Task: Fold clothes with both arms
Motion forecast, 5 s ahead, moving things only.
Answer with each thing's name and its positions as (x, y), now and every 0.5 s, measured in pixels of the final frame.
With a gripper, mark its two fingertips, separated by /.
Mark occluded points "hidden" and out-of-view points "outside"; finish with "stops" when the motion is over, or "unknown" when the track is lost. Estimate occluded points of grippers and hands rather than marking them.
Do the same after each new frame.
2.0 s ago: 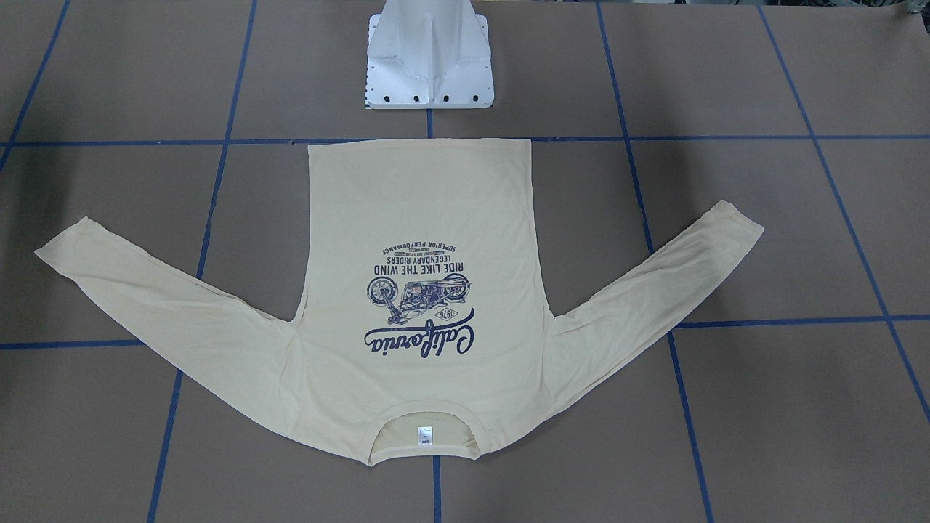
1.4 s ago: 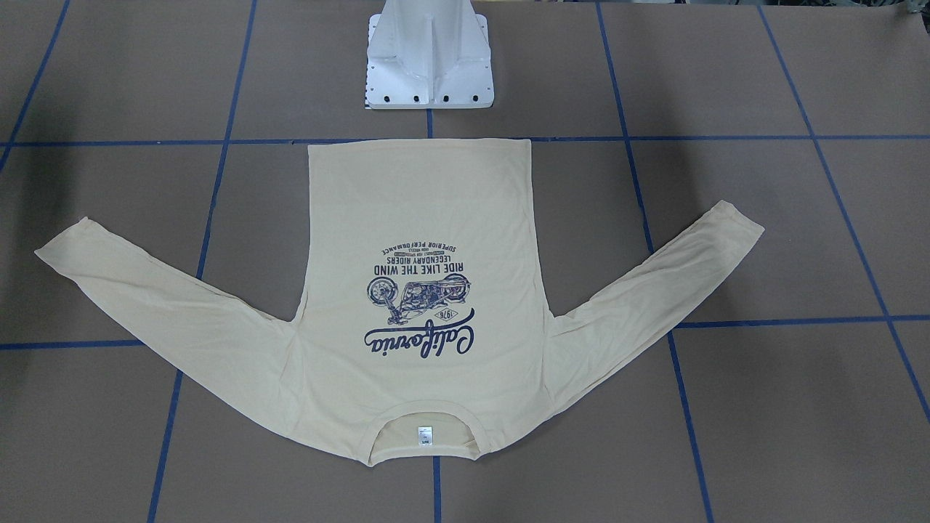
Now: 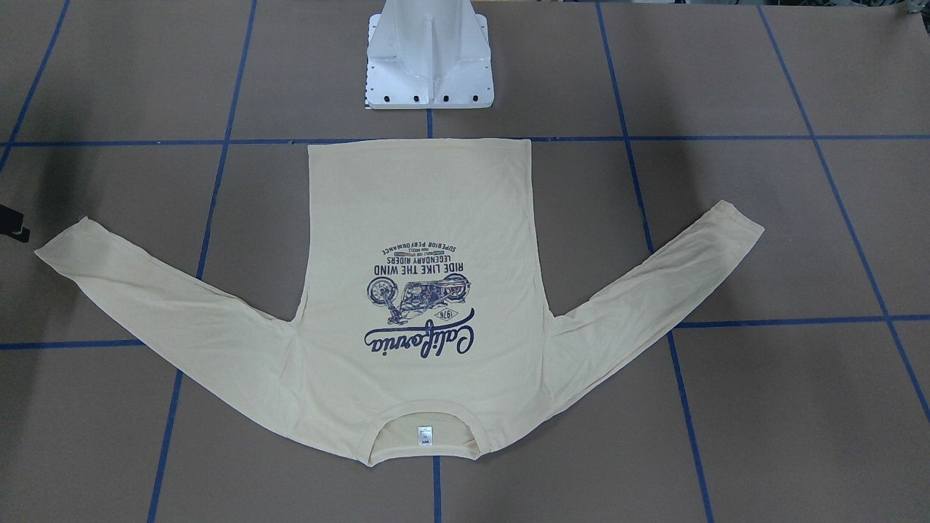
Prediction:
cream long-sleeve printed shirt: (411, 302) (411, 302) (411, 302) (411, 302) (411, 302) (412, 302) (413, 302) (421, 304) (433, 304) (446, 305) (451, 302)
robot's right gripper: (28, 239)/outside (55, 256)/(0, 263) (60, 256)/(7, 262) (65, 251)/(15, 258) (61, 247)/(21, 251) (48, 251)/(45, 251) (52, 247)/(52, 247) (108, 248)/(108, 248) (249, 284)/(249, 284) (414, 328)/(414, 328) (525, 309)/(525, 309)

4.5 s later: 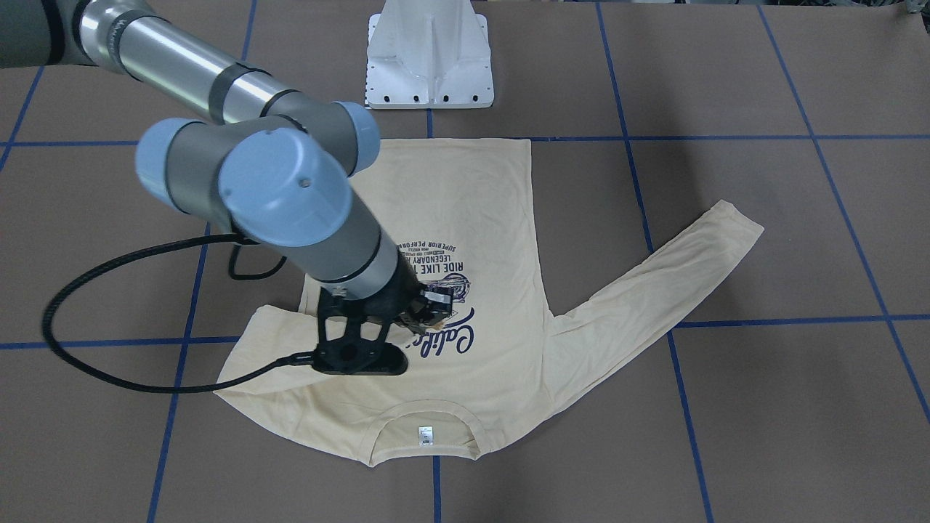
robot's left gripper: outside outside outside outside (892, 238)/(842, 221) (829, 222)/(787, 206) (799, 212)/(761, 200) (782, 226)/(751, 216) (775, 233)/(752, 226) stops
robot's right gripper: (416, 328)/(416, 328) (526, 309)/(526, 309) (564, 291)/(564, 291) (593, 288)/(559, 294) (610, 281)/(544, 287) (461, 292)/(402, 289) (350, 294)/(296, 287) (325, 297)/(273, 290) stops

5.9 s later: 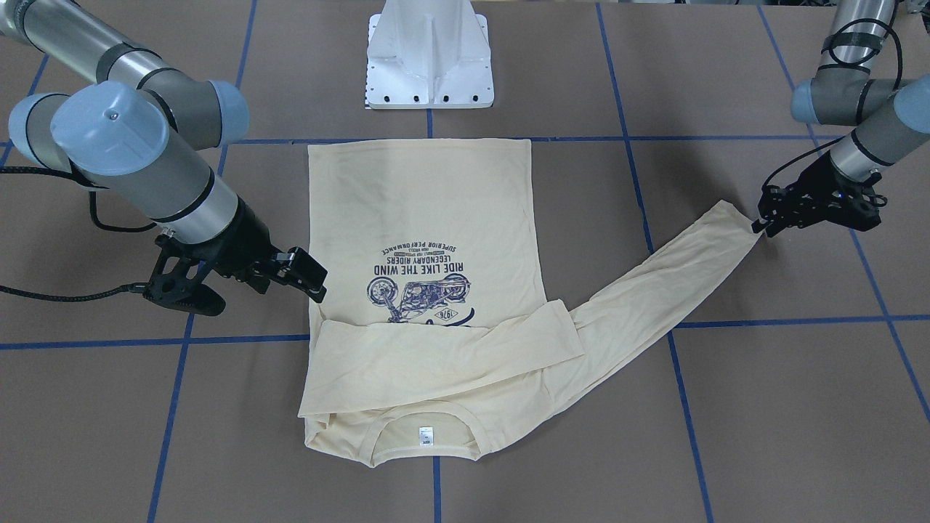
cream long-sleeve printed shirt: (459, 298) (459, 298) (458, 298) (448, 301) (437, 303) (433, 302) stops
robot's left gripper: (767, 235)/(753, 231) (760, 232)/(759, 232) (743, 222)/(742, 222) (674, 247)/(674, 247) (521, 270)/(521, 270) (393, 277)/(393, 277) (339, 283)/(339, 283) (323, 284)/(321, 285) (337, 279)/(292, 282) (413, 233)/(360, 227) (491, 217)/(445, 207)
robot's right gripper: (322, 298)/(270, 290) (322, 297)/(270, 289) (306, 285)/(255, 279) (226, 289)/(176, 281) (185, 294)/(135, 287) (167, 298)/(116, 291) (165, 299)/(114, 292) (165, 300)/(114, 292) (169, 297)/(119, 289) (265, 260)/(220, 248) (315, 187)/(278, 173)

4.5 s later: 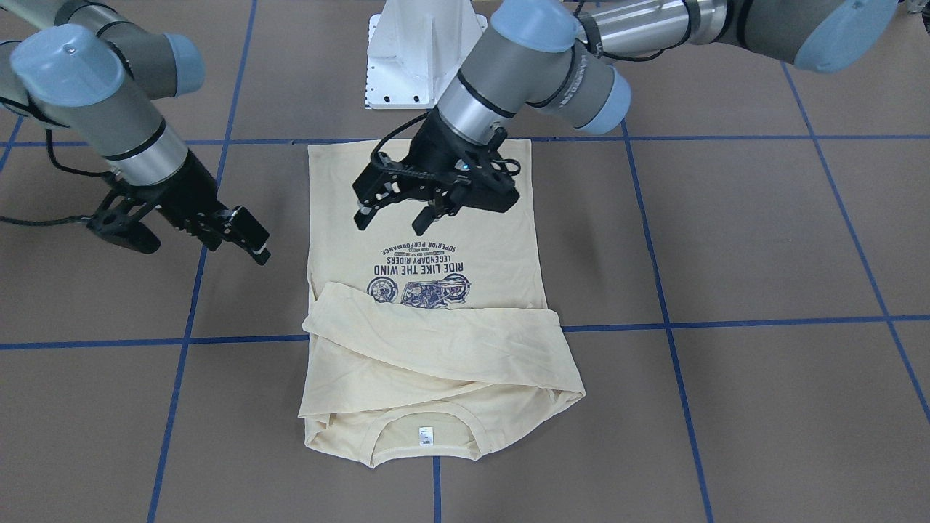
robot's left gripper: (414, 233)/(361, 226) (492, 217)/(445, 207) (498, 218)/(453, 209) (498, 218)/(452, 209) (498, 219)/(452, 210) (498, 219)/(453, 211) (498, 220)/(453, 211) (499, 220)/(453, 212) (520, 196)/(479, 196) (536, 149)/(501, 157) (541, 142)/(512, 150)
robot's right gripper: (266, 260)/(221, 248) (315, 186)/(278, 173) (328, 162)/(297, 147) (327, 160)/(299, 146) (326, 160)/(298, 146) (328, 159)/(301, 146) (324, 159)/(307, 151) (317, 155)/(315, 154) (313, 143)/(312, 143) stops

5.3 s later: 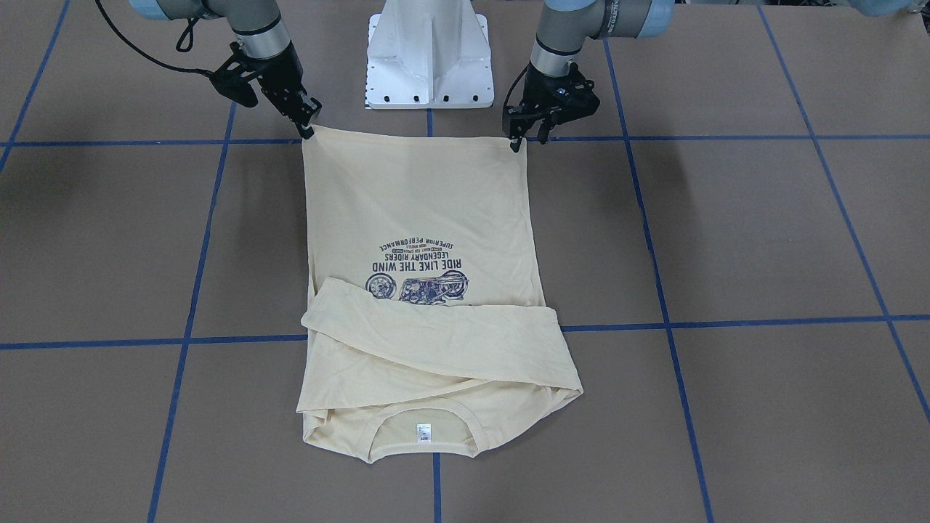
cream long-sleeve printed shirt: (426, 296) (426, 296) (426, 296) (426, 296) (426, 296) (426, 296) (427, 281) (428, 269) (429, 265) (432, 282) (436, 312)
robot's left gripper: (539, 144)/(514, 151) (534, 140)/(511, 147) (531, 138)/(511, 144) (526, 141)/(516, 143) (527, 141)/(519, 144) (523, 142)/(523, 142) (517, 121)/(516, 121) (511, 72)/(511, 72) (518, 80)/(518, 80) (547, 148)/(547, 148) (566, 212)/(566, 212)
robot's right gripper: (309, 138)/(309, 138) (309, 138)/(308, 138) (309, 138)/(308, 138) (309, 138)/(308, 138) (309, 138)/(309, 138) (309, 138)/(309, 138) (312, 134)/(311, 134) (309, 106)/(308, 106) (308, 112)/(308, 112) (294, 200)/(293, 200) (285, 288)/(284, 287)

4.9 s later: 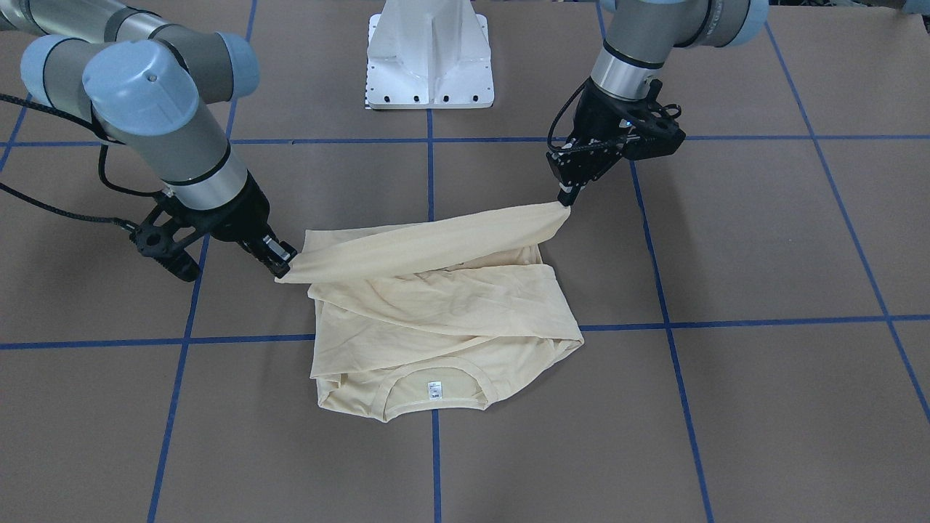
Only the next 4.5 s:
robot's left gripper: (565, 204)/(564, 204) (577, 257)/(577, 258) (587, 313)/(586, 313) (592, 331)/(592, 331) (596, 344)/(596, 344) (596, 345)/(596, 345) (605, 343)/(592, 348) (601, 332)/(582, 337) (604, 319)/(582, 324) (604, 318)/(581, 323)
robot's right gripper: (284, 274)/(283, 273) (290, 348)/(289, 348) (301, 383)/(300, 383) (319, 390)/(318, 389) (317, 393)/(316, 393) (336, 401)/(317, 389) (356, 408)/(310, 381) (335, 353)/(290, 329) (339, 288)/(306, 261) (303, 283)/(280, 253)

